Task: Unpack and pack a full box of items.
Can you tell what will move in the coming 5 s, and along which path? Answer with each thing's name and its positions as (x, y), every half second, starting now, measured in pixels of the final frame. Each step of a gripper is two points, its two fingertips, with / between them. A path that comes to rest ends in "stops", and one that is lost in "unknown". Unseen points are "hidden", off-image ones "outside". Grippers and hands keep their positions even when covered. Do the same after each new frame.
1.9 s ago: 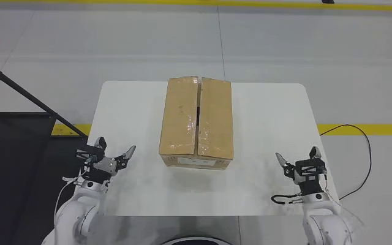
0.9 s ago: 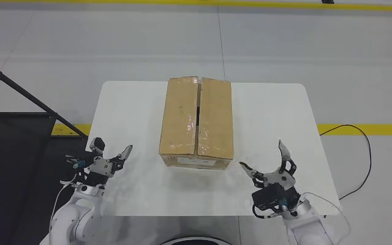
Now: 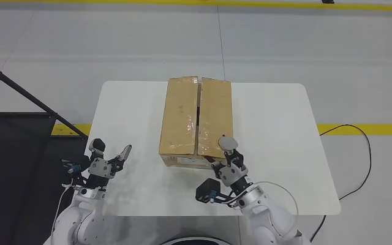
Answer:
brown cardboard box: (197, 124) (197, 123) (197, 123) (197, 124) (193, 129) (190, 134) (191, 135) (195, 135) (199, 135) stops
robot's left gripper: (95, 140)/(131, 147) (95, 140)/(131, 147) (95, 140)/(131, 147) (96, 138)/(132, 146) (108, 141)/(144, 154) (121, 143)/(154, 160) (132, 146)/(163, 168) (144, 148)/(174, 173) (156, 148)/(184, 176) (136, 139)/(167, 160) (120, 138)/(152, 154)
robot's right gripper: (203, 158)/(224, 135) (199, 155)/(217, 134) (201, 147)/(208, 139) (206, 145)/(206, 144) (202, 152)/(203, 152) (202, 160)/(204, 158) (199, 179)/(227, 153) (206, 181)/(240, 153) (220, 169)/(264, 142) (207, 178)/(245, 148) (180, 193)/(197, 160)

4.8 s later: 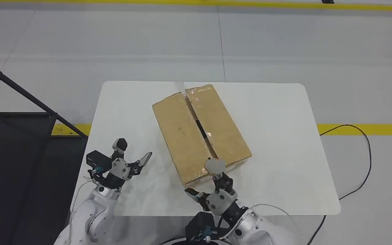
brown cardboard box: (201, 135) (201, 135) (200, 132) (200, 132) (200, 131) (202, 127) (205, 123) (208, 122) stops
robot's left gripper: (120, 138)/(152, 154) (120, 138)/(152, 154) (120, 138)/(152, 154) (118, 138)/(151, 153) (114, 139)/(147, 153) (114, 139)/(147, 153) (114, 139)/(147, 153) (114, 139)/(147, 153) (105, 133)/(137, 142) (116, 107)/(150, 115) (135, 104)/(166, 117)
robot's right gripper: (184, 192)/(210, 158) (185, 186)/(201, 153) (191, 175)/(209, 145) (170, 179)/(184, 147) (171, 178)/(180, 147) (191, 176)/(205, 146) (211, 171)/(232, 142) (226, 164)/(253, 137) (229, 159)/(269, 132) (233, 154)/(277, 129) (246, 142)/(289, 126)

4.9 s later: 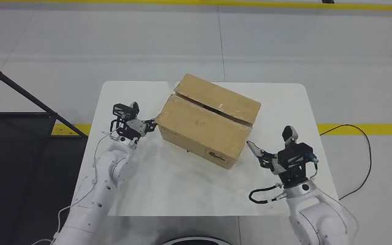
brown cardboard box: (208, 121) (211, 123) (214, 124) (216, 126) (215, 125) (215, 125) (215, 125) (216, 125) (219, 125) (222, 127) (222, 127)
robot's left gripper: (133, 103)/(164, 115) (141, 110)/(170, 126) (143, 120)/(172, 136) (150, 128)/(177, 151) (130, 119)/(162, 136) (140, 120)/(170, 139) (146, 122)/(174, 142) (139, 117)/(170, 131) (153, 122)/(181, 138) (147, 121)/(177, 137) (144, 104)/(176, 120)
robot's right gripper: (244, 143)/(288, 126) (250, 139)/(290, 124) (251, 140)/(291, 124) (250, 141)/(290, 125) (251, 144)/(291, 129) (253, 144)/(293, 129) (253, 144)/(293, 129) (254, 146)/(293, 131) (257, 148)/(296, 134) (256, 148)/(295, 133) (261, 149)/(300, 136)

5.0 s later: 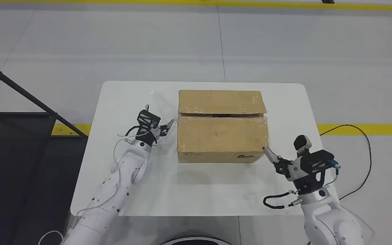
robot's left gripper: (144, 104)/(176, 120) (140, 96)/(174, 110) (118, 100)/(157, 108) (100, 116)/(142, 121) (96, 128)/(136, 131) (79, 131)/(121, 129) (74, 135)/(114, 131) (78, 141)/(118, 139) (83, 145)/(122, 146) (84, 140)/(125, 146) (88, 133)/(127, 144)
robot's right gripper: (261, 149)/(300, 136) (263, 149)/(302, 137) (261, 146)/(299, 132) (259, 146)/(296, 131) (257, 147)/(294, 131) (256, 148)/(294, 132) (256, 148)/(293, 131) (255, 146)/(292, 129) (253, 144)/(291, 126) (258, 139)/(293, 120) (265, 136)/(292, 118)

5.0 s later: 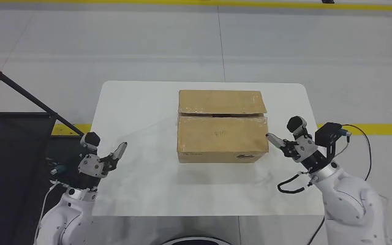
brown cardboard box: (222, 127) (222, 127) (222, 127) (220, 127) (218, 128) (217, 128) (217, 128) (217, 131) (216, 138) stops
robot's left gripper: (88, 133)/(127, 144) (81, 132)/(119, 139) (76, 131)/(113, 138) (73, 130)/(110, 135) (75, 128)/(112, 134) (78, 126)/(115, 133) (88, 122)/(116, 128) (96, 121)/(122, 131) (127, 129)/(154, 155) (148, 145)/(171, 176) (149, 146)/(171, 177)
robot's right gripper: (265, 136)/(292, 118) (280, 110)/(285, 109) (273, 117)/(271, 115) (266, 125)/(264, 120) (264, 132)/(261, 124) (268, 130)/(265, 122) (278, 128)/(262, 125) (288, 130)/(258, 129) (271, 165)/(246, 158) (257, 173)/(239, 162) (283, 145)/(251, 146)

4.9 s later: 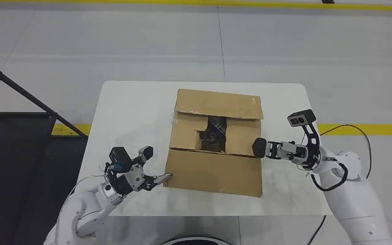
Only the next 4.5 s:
brown cardboard box: (216, 141) (216, 141) (216, 141) (216, 136) (216, 130) (216, 134) (216, 139) (216, 132) stops
robot's left gripper: (149, 146)/(171, 177) (151, 144)/(174, 175) (155, 146)/(177, 178) (155, 145)/(178, 176) (155, 145)/(178, 176) (155, 146)/(178, 177) (159, 148)/(181, 179) (140, 136)/(164, 157) (158, 139)/(170, 159) (167, 141)/(180, 162)
robot's right gripper: (283, 145)/(251, 146) (272, 127)/(246, 138) (261, 107)/(244, 128) (259, 92)/(245, 114) (260, 65)/(248, 88) (252, 59)/(249, 81) (249, 64)/(250, 85) (254, 60)/(245, 80) (232, 81)/(226, 100) (225, 91)/(220, 111)

